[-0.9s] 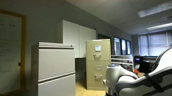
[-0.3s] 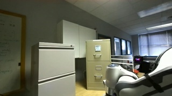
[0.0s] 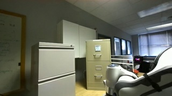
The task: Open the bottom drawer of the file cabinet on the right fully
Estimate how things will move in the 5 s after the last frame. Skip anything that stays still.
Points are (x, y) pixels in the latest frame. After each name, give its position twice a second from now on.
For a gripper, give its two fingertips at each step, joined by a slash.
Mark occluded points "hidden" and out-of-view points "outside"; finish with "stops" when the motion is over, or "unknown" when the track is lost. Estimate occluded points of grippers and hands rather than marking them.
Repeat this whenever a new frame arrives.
gripper: outside outside (110, 88)/(104, 89) (103, 80)/(97, 78) (106, 76)/(100, 73) (107, 82)/(102, 78) (106, 82)/(101, 78) (106, 82)/(101, 78) (102, 85)/(98, 82) (102, 80)/(97, 76) (104, 78)/(100, 74)

